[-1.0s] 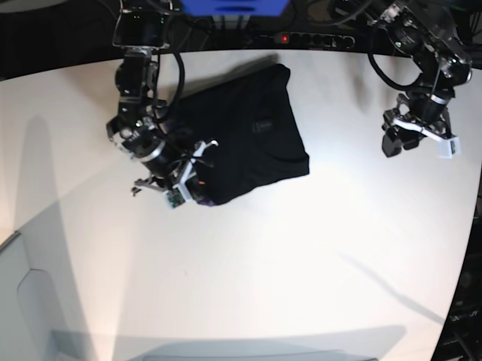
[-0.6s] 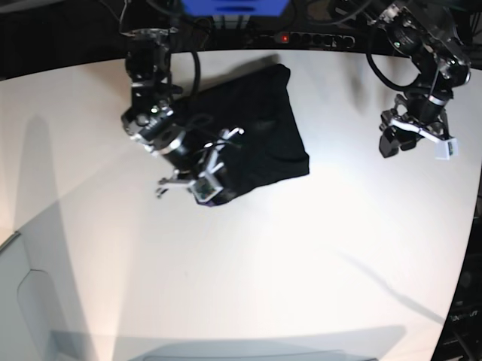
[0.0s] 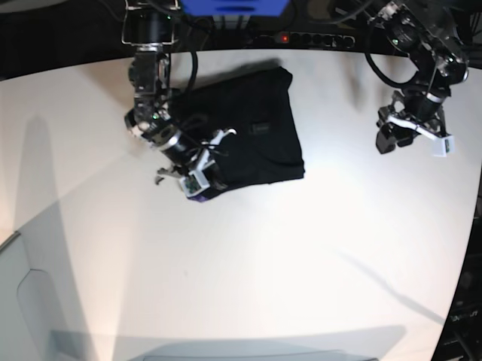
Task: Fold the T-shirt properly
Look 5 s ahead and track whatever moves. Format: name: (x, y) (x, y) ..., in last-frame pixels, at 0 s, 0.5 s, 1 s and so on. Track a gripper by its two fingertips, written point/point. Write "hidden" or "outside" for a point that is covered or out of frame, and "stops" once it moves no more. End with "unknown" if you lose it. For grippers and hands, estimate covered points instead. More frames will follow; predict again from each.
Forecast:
black T-shirt with orange and purple print: (232, 134) (232, 134) (232, 134) (233, 136) (221, 149) (191, 161) (164, 158) (142, 156) (143, 156) (144, 154) (149, 150)
robot's left gripper: (400, 143)/(383, 148) (344, 140)/(317, 144) (298, 132)/(270, 133) (272, 128)/(259, 126) (261, 160)/(256, 157) (199, 179)/(198, 172) (158, 182)/(159, 176) (164, 170)/(165, 163) (161, 170)/(163, 163) (159, 190)/(168, 164) (150, 207)/(157, 178)
robot's right gripper: (224, 186)/(223, 186) (205, 204)/(203, 204) (185, 203)/(184, 203) (166, 207)/(164, 208) (83, 203)/(82, 203) (40, 176)/(39, 176) (15, 155)/(14, 154) (11, 150)/(10, 149) stops

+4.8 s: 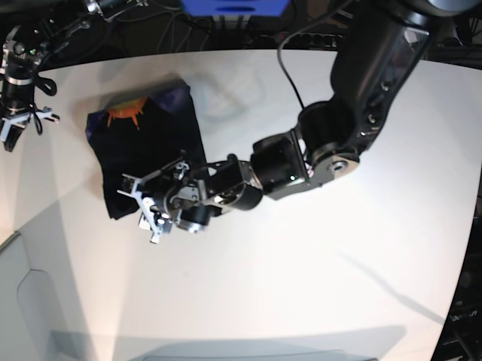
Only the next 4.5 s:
robot's left gripper: (155, 200)/(164, 172) (147, 239)/(146, 208) (200, 293)/(180, 266) (332, 228)/(304, 214) (400, 179)/(370, 173) (416, 154)/(387, 149) (424, 137)/(395, 134) (422, 117)/(398, 113) (390, 29)/(390, 29) (322, 13)/(322, 13)
robot's right gripper: (12, 150)/(10, 150) (12, 150)/(11, 150) (23, 158)/(22, 158) (73, 145)/(72, 144) (97, 145)/(96, 145) (106, 141)/(104, 141) (120, 127)/(120, 127) (101, 126)/(100, 127) (128, 19)/(127, 20) (164, 10)/(163, 10)

